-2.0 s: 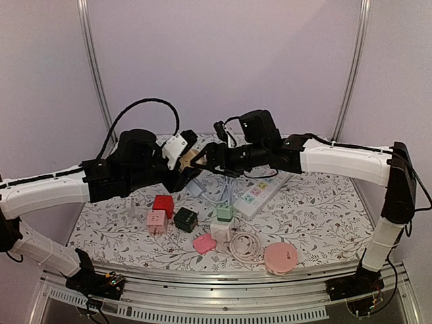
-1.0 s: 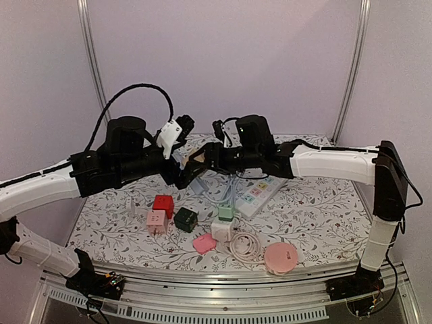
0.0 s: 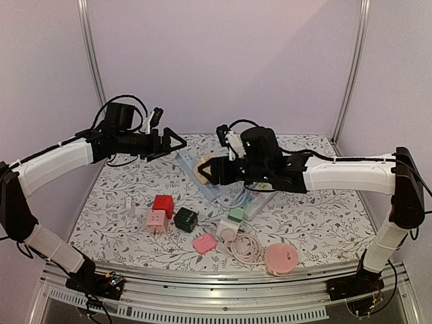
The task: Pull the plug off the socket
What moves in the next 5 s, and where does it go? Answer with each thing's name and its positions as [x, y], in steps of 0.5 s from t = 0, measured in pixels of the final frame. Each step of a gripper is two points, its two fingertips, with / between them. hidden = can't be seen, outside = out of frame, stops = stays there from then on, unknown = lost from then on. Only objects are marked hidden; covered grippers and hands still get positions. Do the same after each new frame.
beige cube plug adapter: [205, 169] [203, 170] [202, 170] [202, 171] [201, 171] [201, 171] [201, 173] [202, 174] [204, 176] [209, 175] [215, 170]
light blue power strip: [198, 176] [196, 177] [196, 177] [195, 177] [194, 178] [193, 178] [195, 180] [195, 180] [196, 181] [193, 180] [188, 179]
mint green plug: [236, 215] [235, 215] [235, 215] [235, 215] [232, 215] [230, 215] [232, 214] [231, 213] [232, 214] [228, 210] [222, 207]
white cube socket: [228, 229] [228, 229] [227, 229] [227, 229] [226, 229] [225, 229] [226, 229] [225, 229] [226, 229] [222, 226] [220, 223]
light blue cable bundle: [244, 192] [243, 193] [243, 193] [242, 193] [238, 193] [236, 193] [237, 193] [236, 192] [237, 193] [232, 190] [225, 188]
robot's left gripper: [171, 151]/[186, 144] [179, 161]/[189, 155] [182, 160]/[187, 156] [183, 158]/[186, 155] [183, 157]/[186, 154] [182, 156]/[186, 153] [183, 159]/[186, 156] [183, 159]/[186, 156] [184, 160]/[188, 158] [184, 161]/[188, 159] [178, 160]/[182, 158]
robot's right gripper: [199, 169]/[213, 167] [195, 172]/[209, 168] [195, 172]/[210, 166] [195, 174]/[210, 167] [195, 172]/[210, 167] [195, 173]/[209, 168] [195, 178]/[210, 170] [197, 176]/[211, 170] [198, 179]/[213, 173] [199, 181]/[215, 172] [208, 171]/[224, 165]

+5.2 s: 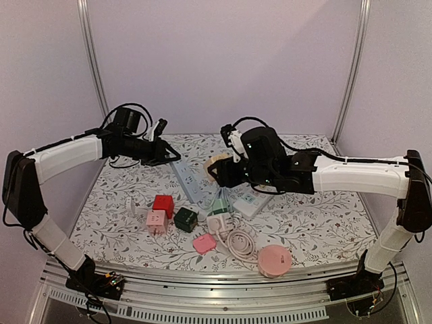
beige cube plug adapter: [217, 167] [230, 173] [221, 176] [207, 183] [203, 188] [198, 204] stops
light blue power strip: [186, 179] [178, 171] [177, 168] [178, 167] [178, 167] [177, 166] [175, 163] [173, 163] [173, 163] [173, 164] [173, 172]
robot's left gripper: [175, 159]/[179, 157] [164, 149]/[168, 147] [164, 147]/[168, 145] [165, 147]/[168, 145] [165, 147]/[168, 145] [165, 147]/[168, 145] [161, 144]/[165, 142] stops
robot's right gripper: [211, 169]/[226, 164] [232, 170]/[246, 170] [210, 171]/[224, 171] [198, 186]/[211, 186] [194, 190]/[209, 190] [193, 189]/[210, 188] [205, 158]/[226, 158] [219, 192]/[237, 189] [212, 203]/[226, 200] [207, 207]/[220, 205] [206, 208]/[213, 207]

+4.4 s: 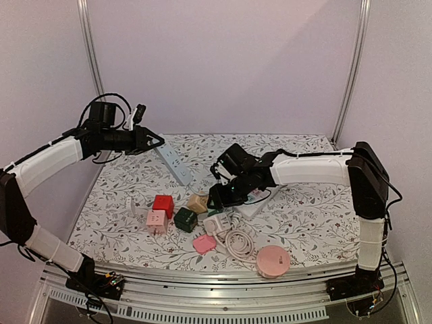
beige cube plug adapter: [199, 203] [198, 202] [198, 201] [209, 198] [215, 198] hidden hidden hidden hidden hidden hidden
light blue power strip: [173, 163] [173, 171] [173, 180] [181, 189] [187, 192] hidden hidden hidden hidden hidden hidden
mint green plug: [215, 207] [213, 206] [211, 205] [217, 199] [221, 190] [228, 184] [233, 182] stops
white cube socket: [217, 223] [215, 222] [213, 221] [218, 215] [222, 207] [228, 201] [233, 198] stops
round pink socket: [273, 261] [268, 263] [264, 264] [262, 266] [257, 266] [253, 267] stops
coiled pale pink cord: [239, 244] [235, 244] [232, 244] [234, 240] [234, 234] [237, 230] [239, 227] stops
white multicolour power strip: [263, 192] [262, 193] [261, 194] [263, 193] [265, 190] [267, 188] stops
light blue cable bundle: [223, 191] [224, 192] [225, 192] [230, 187] [231, 179] [236, 175] [239, 173] stops
robot's left gripper: [159, 143]/[163, 142] [159, 143]/[163, 141] [154, 149]/[165, 143] [140, 143]/[158, 136] [178, 157]/[194, 157] [207, 192]/[222, 197] [218, 202]/[231, 205] [223, 205]/[237, 207] stops
robot's right gripper: [208, 207]/[221, 205] [206, 208]/[214, 207] [205, 205]/[211, 204] [212, 196]/[219, 196] [216, 185]/[222, 185] [222, 177]/[229, 177] [226, 176]/[233, 176] stops

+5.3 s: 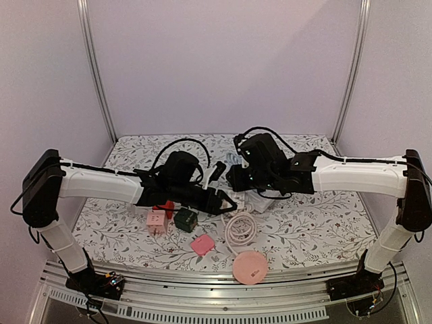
light blue power strip: hidden hidden hidden [190, 189] [191, 188] [192, 187] [193, 185] [193, 184] stops
mint green plug: [234, 182] [234, 176] [233, 170] [233, 165] hidden hidden hidden [172, 229] stops
white cube socket: [234, 200] [228, 196] [221, 191] [215, 186] [216, 178] [217, 171] [215, 167] [210, 167] [199, 165] stops
round pink socket: [250, 267] [240, 266] [228, 265] [218, 262] [214, 255] [210, 248] [208, 243] [206, 242] [195, 234] [190, 231] [190, 231]
coiled pale pink cord: [240, 228] [234, 225] [226, 220] [220, 215] [218, 208] [217, 201] [213, 198] [208, 199] [196, 199] [192, 200] [193, 201]
flat pink plug: [202, 244] [202, 244] [202, 244] [202, 244] hidden hidden hidden hidden [202, 225] stops
white multicolour power strip: [270, 187] [267, 188] [264, 188] [262, 188] [263, 184] [265, 180] [264, 179] [260, 180] [254, 181] stops
light blue cable bundle: [240, 173] [236, 174] [230, 174] [226, 174] [227, 167] [228, 161] [226, 157] [220, 155] [213, 150] stops
robot's left gripper: [226, 205]/[236, 208] [222, 210]/[232, 212] [218, 212]/[229, 214] [205, 189]/[215, 186] [215, 177]/[225, 173] [209, 176]/[218, 172] [207, 177]/[216, 174] [204, 179]/[214, 176] [184, 169]/[193, 169] [187, 172]/[194, 172] [188, 173]/[194, 173]
robot's right gripper: [226, 177]/[233, 176] [226, 171]/[233, 171] [227, 164]/[234, 165] [216, 168]/[223, 167] [173, 214]/[179, 209] [166, 227]/[171, 222] [170, 225]/[181, 215] [180, 204]/[195, 192] [225, 157]/[243, 154] [224, 158]/[243, 158] [228, 163]/[247, 163]

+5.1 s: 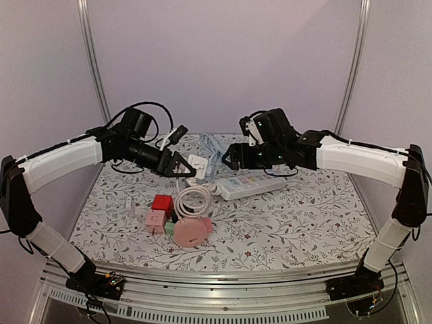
white cube socket: [197, 166] [199, 168] [196, 167] [194, 165] [193, 162] [192, 161] [192, 161] [199, 169] [202, 175] stops
round pink socket: [190, 231] [190, 231] [189, 232] [186, 230] [181, 226] [180, 225] [180, 225] [180, 227] [179, 230] stops
coiled pale pink cord: [193, 201] [194, 203] [191, 202] [188, 198] [187, 194] [186, 193] [185, 193] [189, 201] [190, 209] stops
light blue cable bundle: [216, 151] [217, 152] [224, 156] [229, 157] [233, 155] [233, 155] [233, 156] [231, 167] [229, 173] [224, 169] [221, 165]
robot's left gripper: [189, 174]/[195, 174] [191, 175]/[197, 176] [187, 174]/[194, 174] [183, 170]/[190, 168] [183, 168]/[190, 166] [182, 167]/[189, 165] [182, 167]/[189, 165] [189, 176]/[195, 176] [194, 183]/[201, 185] [192, 178]/[200, 180] [192, 178]/[200, 179]
robot's right gripper: [223, 160]/[242, 160] [217, 165]/[234, 165] [227, 167]/[229, 168] [235, 170]/[237, 170] [237, 168]/[239, 168] [238, 168]/[240, 168] [238, 170]/[241, 170] [239, 166]/[257, 167] [222, 159]/[236, 170] [212, 168]/[225, 180] [210, 166]/[219, 175]

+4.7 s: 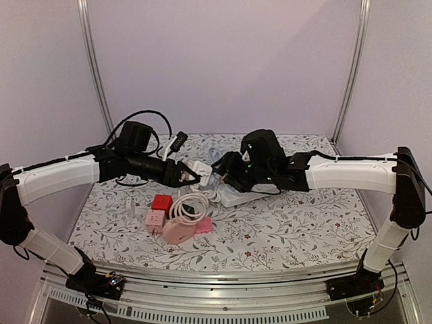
white cube socket: [201, 173] [202, 173] [200, 171] [197, 168] stops
coiled pale pink cord: [190, 209] [190, 209] [189, 207] [188, 203] stops
light blue cable bundle: [221, 167] [221, 164] [217, 156] [215, 150] [214, 148] [214, 147] [214, 145] [217, 144] [217, 145] stops
robot's left gripper: [192, 178]/[200, 180] [192, 178]/[200, 180] [190, 177]/[198, 178] [187, 173]/[193, 172] [186, 168]/[193, 170] [189, 172]/[194, 173] [189, 171]/[193, 171] stops
robot's right gripper: [211, 168]/[223, 179] [210, 165]/[216, 171] [210, 164]/[212, 165] [207, 157]/[209, 158] [207, 153]/[209, 154] [209, 157]/[211, 158] [210, 155]/[212, 155] [212, 152]/[214, 153] [214, 153]/[215, 155] stops

